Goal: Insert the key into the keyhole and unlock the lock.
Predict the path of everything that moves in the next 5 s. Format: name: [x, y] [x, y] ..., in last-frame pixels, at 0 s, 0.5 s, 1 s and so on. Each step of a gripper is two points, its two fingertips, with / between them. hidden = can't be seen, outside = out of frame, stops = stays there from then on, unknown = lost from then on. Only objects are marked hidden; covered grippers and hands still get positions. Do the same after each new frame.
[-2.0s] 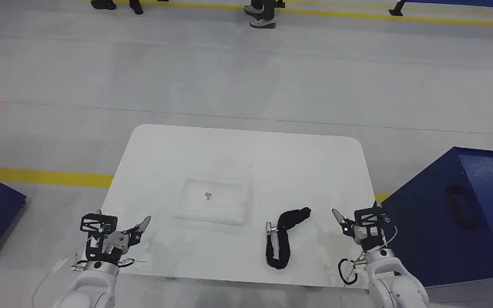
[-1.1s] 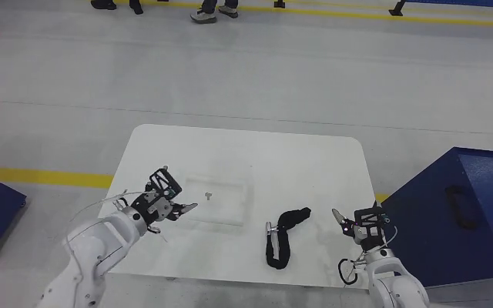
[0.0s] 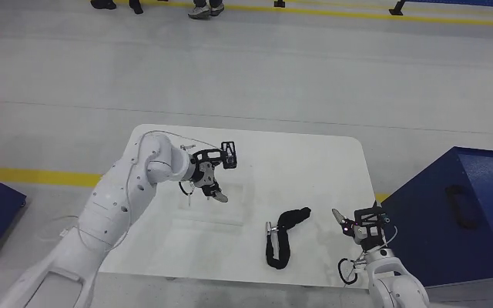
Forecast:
small silver key: [208, 196] hidden hidden hidden hidden hidden hidden [200, 190] [219, 176] [226, 171] [223, 172]
robot's left gripper: [223, 161]/[227, 202] [214, 179]/[212, 210] [210, 187]/[210, 205] [211, 192]/[211, 201] [209, 194]/[210, 200] [212, 198]/[212, 198] [215, 188]/[216, 188] [208, 184]/[208, 184] [216, 172]/[216, 172] [224, 167]/[224, 168] [221, 169]/[221, 170]

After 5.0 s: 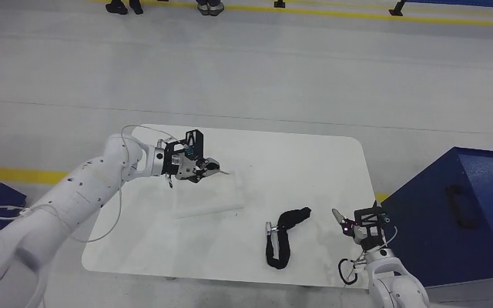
black chain lock with silver padlock: [283, 235] [283, 235] [283, 235] [283, 235] [283, 235] [283, 235] [280, 234] [281, 232] [282, 231] [283, 229] [291, 217]
robot's right gripper: [331, 210]/[376, 203] [305, 213]/[341, 212] [287, 224]/[325, 225] [266, 233]/[302, 234] [254, 230]/[289, 233] [243, 229]/[278, 237] [252, 232]/[271, 236] [266, 232]/[266, 232] [277, 231]/[277, 231] [283, 232]/[284, 232] [301, 213]/[302, 213]

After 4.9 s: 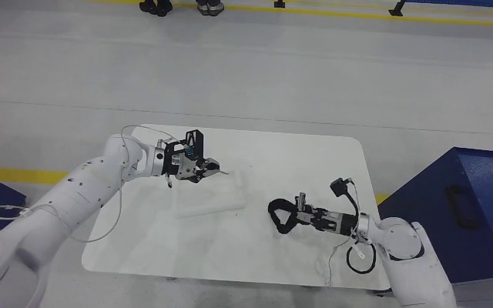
black chain lock with silver padlock: [288, 213] [303, 230] [298, 237] [298, 237] [298, 237] [298, 237] [297, 234] [298, 226] [309, 207] [319, 203] [328, 203]
robot's right gripper: [296, 214]/[296, 214] [311, 215]/[311, 215] [316, 212]/[316, 212] [297, 245]/[317, 211] [289, 248]/[307, 213] [288, 240]/[298, 223] [291, 234]/[296, 225] [297, 219]/[298, 218] [308, 196]/[308, 196] [317, 196]/[318, 195] [327, 202]/[328, 202]

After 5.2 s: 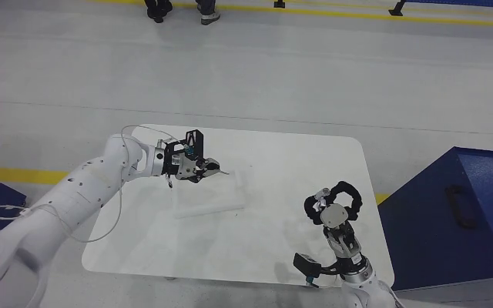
small silver key: [223, 172] [223, 172] [223, 172] [240, 179] [255, 186] [263, 191] [267, 196] [273, 203] [287, 213] [297, 226] [302, 230]
black chain lock with silver padlock: [332, 203] [337, 199] [319, 201] [329, 201] [336, 202] [329, 209] [322, 216] [316, 221] [313, 225] [315, 226] [319, 229]
robot's left gripper: [221, 169]/[221, 170] [221, 169]/[221, 170] [221, 169]/[221, 170] [241, 177]/[241, 177] [253, 183]/[253, 184] [265, 188]/[265, 189] [266, 196]/[266, 197] [279, 214]/[278, 214] [285, 216]/[284, 216] [296, 229]/[296, 229] [300, 230]/[300, 230]
robot's right gripper: [325, 204]/[326, 204] [330, 198]/[331, 198] [310, 204]/[310, 205] [319, 207]/[319, 208] [328, 206]/[328, 206] [317, 218]/[317, 218] [317, 218]/[318, 218] [309, 231]/[309, 232] [306, 233]/[306, 233] [308, 237]/[308, 237] [315, 235]/[315, 236]

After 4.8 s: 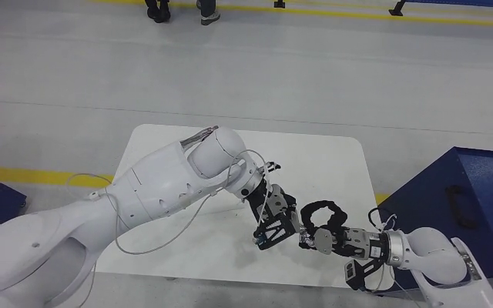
small silver key: [300, 226] [305, 235] [307, 242] hidden hidden hidden hidden hidden [309, 229] [315, 229] hidden
robot's left gripper: [300, 229]/[299, 229] [302, 238]/[302, 238] [305, 247]/[305, 247] [315, 255]/[314, 255] [311, 244]/[310, 245] [306, 238]/[306, 238] [304, 232]/[304, 232] [294, 223]/[293, 223] [298, 226]/[298, 226] [303, 227]/[303, 227] [305, 229]/[305, 229]
robot's right gripper: [313, 236]/[313, 236] [318, 230]/[318, 230] [320, 223]/[320, 224] [318, 222]/[318, 223] [318, 223]/[317, 224] [318, 223]/[318, 224] [320, 220]/[320, 220] [322, 218]/[322, 218] stops

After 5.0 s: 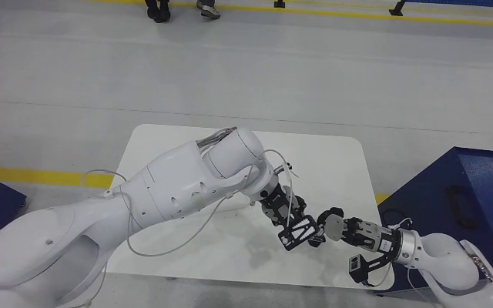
small silver key: hidden hidden hidden [315, 217] [316, 215] [314, 215] [314, 214] hidden [310, 209] [312, 212] [314, 212]
black chain lock with silver padlock: [324, 228] [324, 229] [326, 221] [327, 215] [327, 213] [327, 213] [327, 213] [326, 215] [328, 210] stops
robot's left gripper: [305, 229]/[305, 229] [308, 232]/[307, 232] [310, 220]/[310, 221] [307, 213]/[306, 214] [307, 212]/[306, 212] [305, 210]/[305, 211] [305, 207]/[304, 207] [304, 203]/[304, 203] [298, 200]/[298, 200] [302, 204]/[301, 204] [304, 206]/[304, 206]
robot's right gripper: [324, 221]/[324, 221] [323, 222]/[323, 222] [325, 214]/[324, 214] [327, 205]/[327, 205] [327, 201]/[326, 201] [326, 200]/[326, 201] [325, 200]/[325, 201] [328, 198]/[327, 198] [327, 197]/[327, 197] stops

